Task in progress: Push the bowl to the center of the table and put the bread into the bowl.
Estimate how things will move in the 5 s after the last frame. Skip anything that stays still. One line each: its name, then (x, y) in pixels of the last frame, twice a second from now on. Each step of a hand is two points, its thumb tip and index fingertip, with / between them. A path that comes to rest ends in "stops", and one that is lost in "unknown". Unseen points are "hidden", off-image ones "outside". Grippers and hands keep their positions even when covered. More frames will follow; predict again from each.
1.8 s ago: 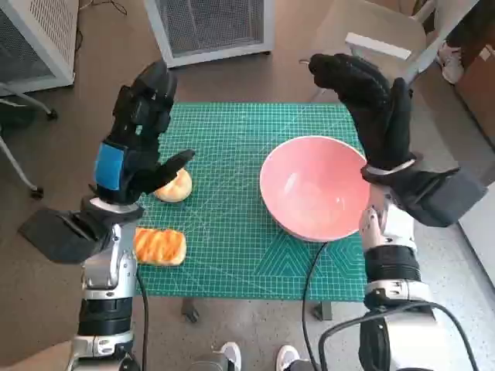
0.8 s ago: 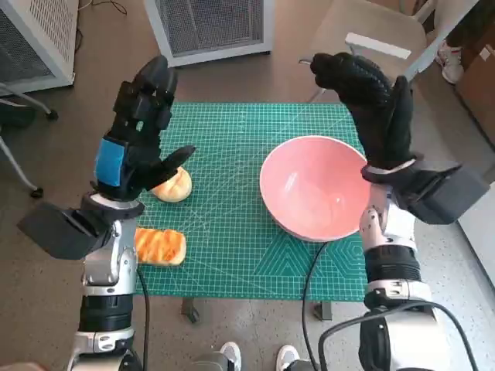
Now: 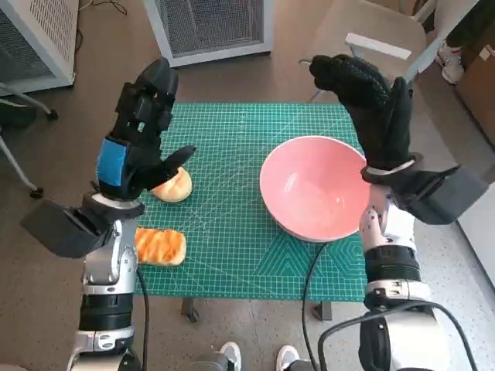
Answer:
hand on the left: (193, 148)/(163, 60) (194, 147)/(166, 60) (193, 146)/(164, 60) (193, 145)/(163, 59) (191, 145)/(162, 58) (191, 145)/(161, 57) (190, 145)/(160, 58) (189, 146)/(159, 59) (185, 149)/(155, 63) (181, 152)/(150, 66) (175, 151)/(148, 67)
hand on the right: (401, 80)/(316, 60) (409, 79)/(325, 58) (437, 79)/(359, 61) (466, 80)/(393, 63) (460, 83)/(394, 76) (453, 91)/(391, 86) (448, 97)/(389, 94) (445, 101)/(388, 98) (434, 113)/(386, 112) (423, 126)/(383, 125) (417, 130)/(379, 129)

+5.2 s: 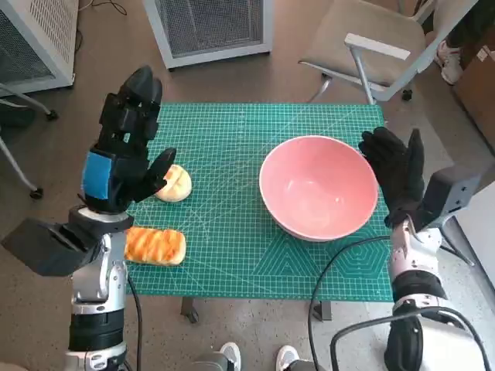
pink bowl: (318, 189) (318, 189) (298, 195) (286, 199) (276, 202) (271, 203) stops
hand on the left: (173, 150)/(147, 68) (172, 149)/(146, 68) (172, 152)/(147, 71) (168, 152)/(141, 71) (163, 152)/(133, 71) (160, 151)/(129, 70) (158, 154)/(125, 73) (157, 155)/(125, 73) (156, 154)/(123, 73) stops
hand on the right: (415, 131)/(378, 130) (415, 131)/(377, 131) (390, 127)/(353, 127) (380, 121)/(343, 122) (374, 116)/(337, 116) (366, 111)/(328, 111) (360, 109)/(322, 109) (353, 104)/(315, 104) (346, 100)/(308, 101) (338, 99)/(301, 102) (353, 88)/(312, 89)

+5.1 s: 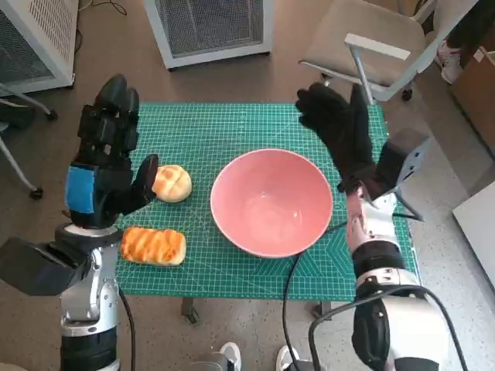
hand on the left: (155, 155)/(120, 76) (155, 154)/(118, 74) (159, 152)/(122, 72) (162, 151)/(127, 68) (164, 152)/(129, 69) (165, 153)/(130, 69) (166, 153)/(130, 70) (166, 153)/(130, 70) stops
hand on the right: (357, 86)/(315, 87) (404, 66)/(328, 57) (421, 73)/(332, 53) (424, 86)/(331, 64) stops

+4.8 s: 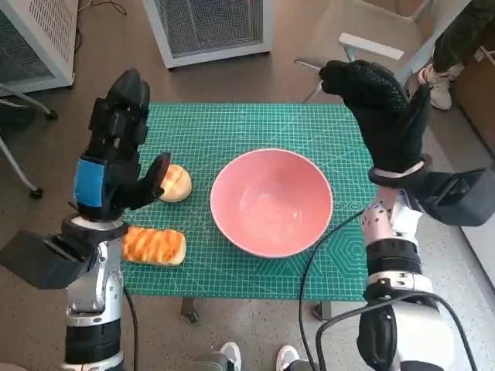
hand on the left: (168, 155)/(134, 70) (168, 154)/(134, 70) (168, 154)/(135, 70) (163, 154)/(127, 66) (159, 169)/(128, 77) (158, 190)/(132, 98) (158, 207)/(135, 113) (156, 225)/(137, 133) (156, 235)/(141, 143) (156, 236)/(143, 146) (155, 237)/(144, 148)

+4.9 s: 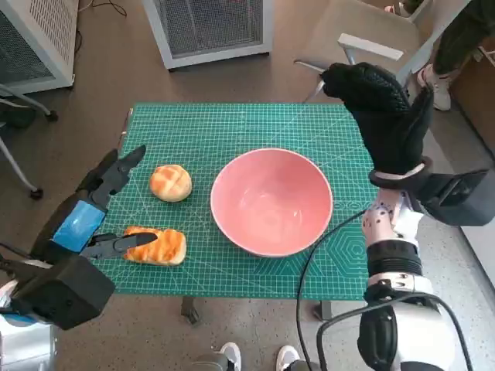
hand on the left: (155, 237)/(144, 147) (153, 241)/(144, 153) (149, 251)/(144, 166) (148, 255)/(146, 173) (147, 258)/(147, 176) (145, 263)/(146, 184) (143, 267)/(144, 189) (145, 269)/(146, 193) (149, 273)/(152, 199) (151, 276)/(156, 204) (151, 278)/(157, 207)

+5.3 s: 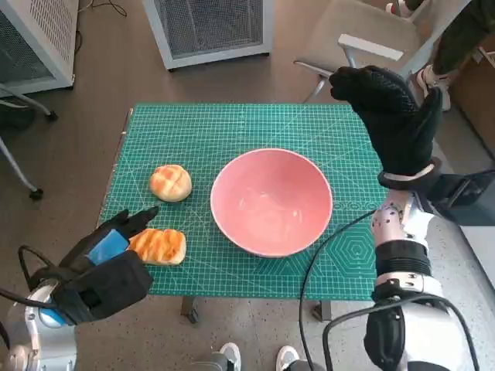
hand on the left: (152, 280)/(158, 209) (152, 281)/(157, 209) (149, 281)/(155, 211) (147, 282)/(153, 212) (149, 281)/(154, 210) (152, 280)/(157, 208) (155, 278)/(161, 205) (158, 276)/(164, 203) (161, 276)/(166, 203) (164, 274)/(169, 203) (167, 272)/(171, 201)
hand on the right: (436, 90)/(340, 71) (435, 89)/(340, 70) (429, 90)/(334, 70) stops

